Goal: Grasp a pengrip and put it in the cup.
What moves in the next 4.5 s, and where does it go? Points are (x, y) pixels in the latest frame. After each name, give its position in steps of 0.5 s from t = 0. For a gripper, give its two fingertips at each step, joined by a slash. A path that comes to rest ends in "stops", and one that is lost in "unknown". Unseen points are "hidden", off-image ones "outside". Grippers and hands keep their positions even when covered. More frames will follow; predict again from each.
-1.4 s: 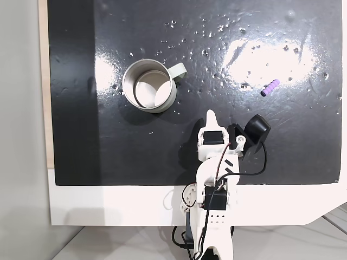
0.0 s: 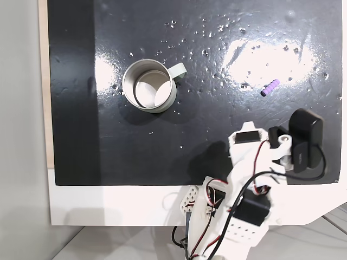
gripper: (253, 125)/(253, 125) (272, 106)/(271, 103) (288, 98)/(282, 84) (279, 98)/(272, 85) (276, 95)/(271, 86) (275, 93)/(274, 92) (247, 79)/(247, 78) (187, 88)/(186, 86) (142, 83)/(141, 81) (138, 85)/(124, 66)

